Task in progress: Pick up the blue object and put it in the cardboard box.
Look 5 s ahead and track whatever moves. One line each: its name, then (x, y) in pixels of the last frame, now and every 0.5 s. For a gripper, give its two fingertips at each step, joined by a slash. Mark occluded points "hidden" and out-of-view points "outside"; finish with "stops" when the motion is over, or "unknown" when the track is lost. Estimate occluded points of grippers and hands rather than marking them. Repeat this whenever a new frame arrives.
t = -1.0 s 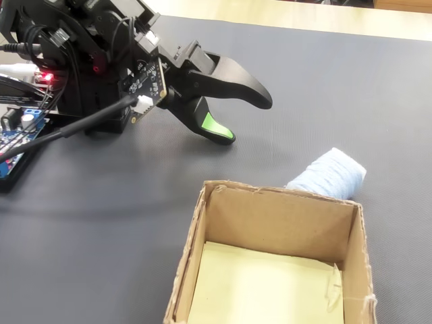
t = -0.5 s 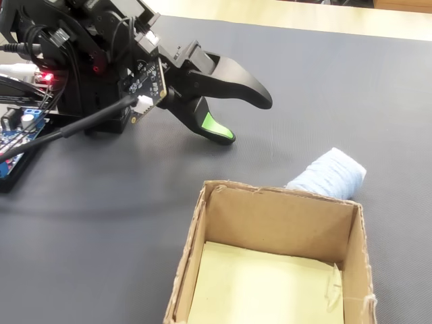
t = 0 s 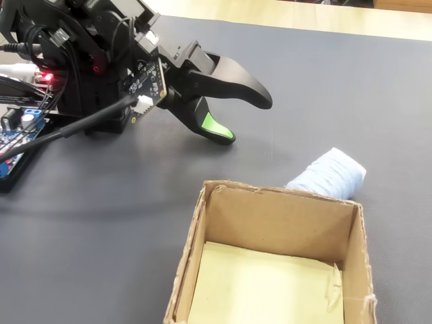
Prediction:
light blue yarn spool: (325, 180) (325, 180) (325, 180) (325, 180) (325, 180) (325, 180) (325, 180) (327, 184) (327, 186) (336, 161) (352, 120)
gripper: (262, 114)/(235, 133) (262, 113)/(235, 133) (262, 113)/(235, 132) (262, 113)/(235, 132) (265, 113)/(239, 129) (294, 96)/(263, 111) (332, 113)/(295, 122) (364, 172)/(322, 169) (341, 196)/(320, 192) (354, 149)/(334, 154) (399, 92)/(378, 112)

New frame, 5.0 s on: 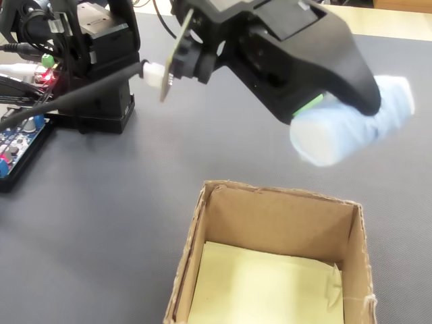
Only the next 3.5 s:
light blue yarn spool: (352, 120) (288, 227) (266, 308) (272, 310) stops
gripper: (399, 92)/(378, 112) (316, 218)/(301, 223) (315, 198)/(294, 207) (342, 80)/(315, 112) (299, 82)/(276, 110) (276, 90)/(253, 115) (261, 110)/(235, 129) (261, 111)/(234, 130)

